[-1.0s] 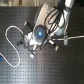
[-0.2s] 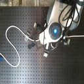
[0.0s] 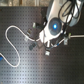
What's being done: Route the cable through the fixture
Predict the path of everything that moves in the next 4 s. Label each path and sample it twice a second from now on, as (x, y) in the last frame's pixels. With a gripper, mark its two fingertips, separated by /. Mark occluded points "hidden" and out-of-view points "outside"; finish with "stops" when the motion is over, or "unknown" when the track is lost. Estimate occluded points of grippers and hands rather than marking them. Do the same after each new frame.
robot's right gripper: (50, 33)/(50, 32) (50, 31)/(50, 30) (50, 31)/(50, 30) (50, 33)/(50, 32) (49, 33)/(49, 32) (48, 32)/(48, 31) (46, 32)/(46, 32) (43, 32)/(43, 31) (43, 32)/(42, 31)

